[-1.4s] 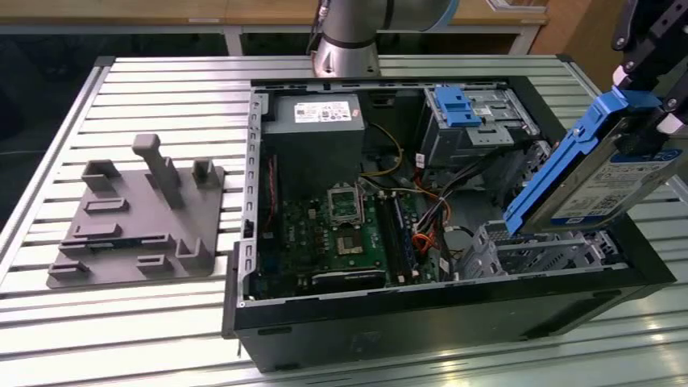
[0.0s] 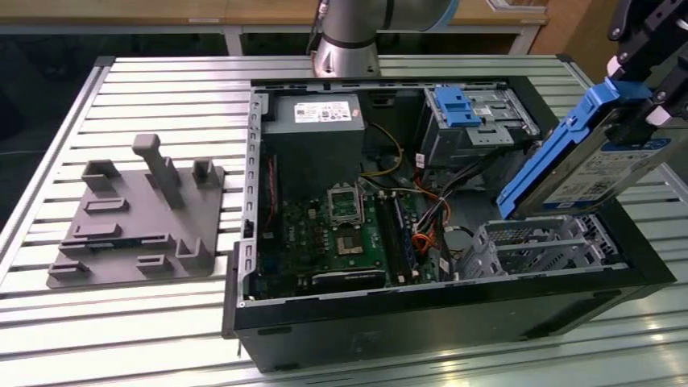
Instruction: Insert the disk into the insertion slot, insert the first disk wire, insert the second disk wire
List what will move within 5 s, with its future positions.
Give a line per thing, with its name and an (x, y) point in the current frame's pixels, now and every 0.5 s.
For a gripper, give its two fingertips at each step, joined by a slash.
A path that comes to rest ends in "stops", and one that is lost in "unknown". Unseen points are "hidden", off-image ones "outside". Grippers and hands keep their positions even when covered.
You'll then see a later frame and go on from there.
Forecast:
gripper: (599, 109)/(618, 134) (599, 109)/(618, 134) (602, 109)/(622, 135) (603, 110)/(622, 135) (602, 110)/(622, 136) (601, 112)/(621, 137) (601, 113)/(620, 138) (598, 116)/(617, 140) (595, 119)/(614, 144) (592, 122)/(611, 147) (589, 126)/(607, 151)

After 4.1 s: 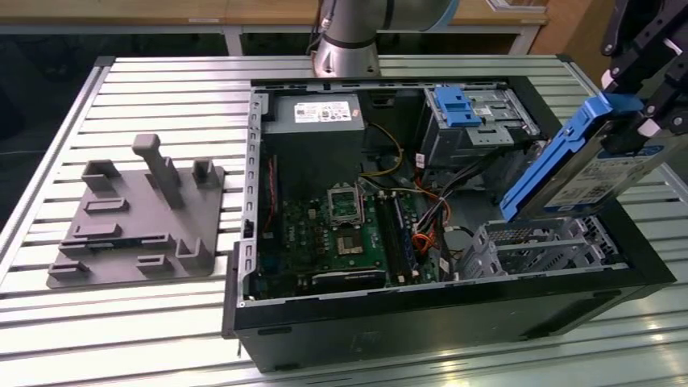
hard disk in blue caddy: (596, 158) (593, 161) (591, 164) (589, 166) (588, 169) (587, 171) (585, 173) (583, 175) (581, 178) stops
gripper: (595, 119)/(613, 144) (592, 123)/(610, 148) (589, 127)/(607, 152) (586, 130)/(604, 155) (585, 133)/(602, 157) (583, 135)/(600, 159) (582, 137)/(599, 161) (580, 139)/(596, 164) (577, 142)/(594, 167) (575, 145)/(592, 169) (573, 148)/(589, 172)

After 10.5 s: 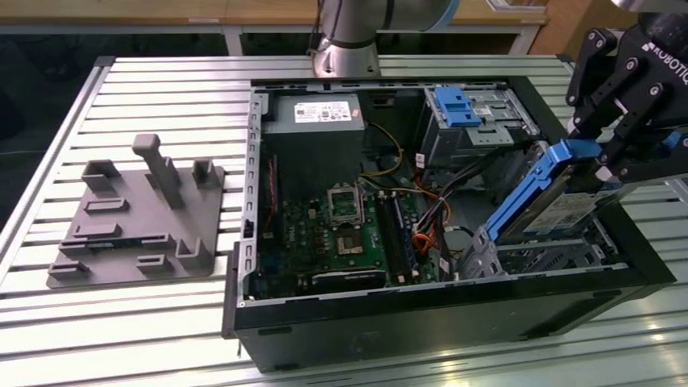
hard disk in blue caddy: (565, 192) (562, 197) (558, 202) (552, 209) (542, 218) (528, 235) (517, 252) stops
gripper: (563, 160)/(577, 184) (559, 165)/(573, 189) (553, 172)/(567, 196) (549, 178)/(562, 202) (543, 182)/(559, 211) (540, 176)/(562, 218) (539, 174)/(563, 219) (539, 174)/(563, 219) (539, 174)/(563, 219) (540, 174)/(564, 218) (552, 173)/(577, 217)

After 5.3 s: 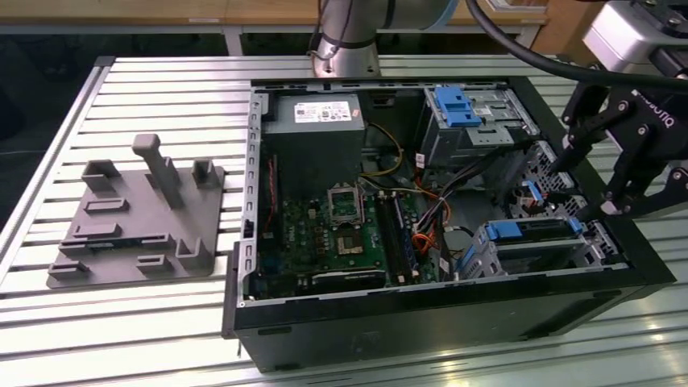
gripper: (560, 173)/(586, 216) (567, 170)/(592, 212) (558, 162)/(582, 201) (550, 154)/(572, 191) (554, 157)/(576, 194) (558, 161)/(580, 197) (561, 170)/(576, 196) (563, 176)/(574, 198) (556, 172)/(567, 193) (553, 172)/(565, 192) (556, 177)/(568, 197)

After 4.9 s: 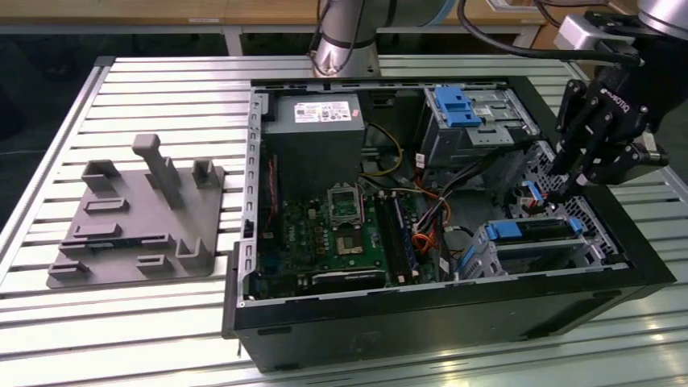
gripper: (556, 176)/(568, 196) (555, 180)/(568, 200) (555, 181)/(568, 200) (555, 181)/(567, 200) (556, 184)/(565, 198) (556, 185)/(565, 200) (556, 188)/(565, 202) (555, 190)/(564, 204) (555, 190)/(564, 204) (554, 191)/(563, 204) (557, 196)/(560, 201)

